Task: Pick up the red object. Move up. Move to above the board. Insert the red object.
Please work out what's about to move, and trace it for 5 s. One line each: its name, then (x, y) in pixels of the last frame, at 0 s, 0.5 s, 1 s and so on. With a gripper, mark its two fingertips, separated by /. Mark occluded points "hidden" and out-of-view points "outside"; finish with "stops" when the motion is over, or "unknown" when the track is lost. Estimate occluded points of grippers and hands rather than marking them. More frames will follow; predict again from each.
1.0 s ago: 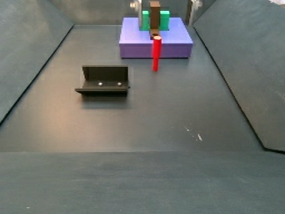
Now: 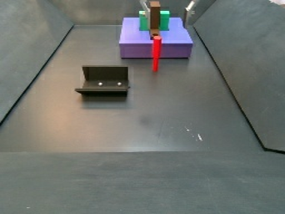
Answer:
red cylindrical peg: (156, 53) (156, 53) (156, 53) (157, 52) (157, 50) (157, 48) (156, 47) (157, 28) (161, 2) hidden hidden
gripper: (148, 27)/(182, 26) (139, 30)/(170, 31) (140, 41)/(170, 42) (147, 48)/(165, 49) (150, 46)/(162, 46) (149, 44)/(162, 44) (149, 43)/(162, 44) (150, 26)/(164, 27) outside outside outside

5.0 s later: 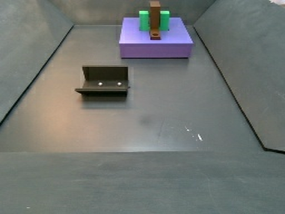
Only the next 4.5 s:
red cylindrical peg: hidden hidden hidden hidden (158, 4) (158, 10) (158, 15) (158, 21) (155, 25) (156, 27)
gripper: outside outside outside outside outside (151, 6)/(163, 7) (149, 10)/(161, 11) (152, 15)/(164, 16) (149, 22)/(160, 22) (150, 25)/(161, 25)

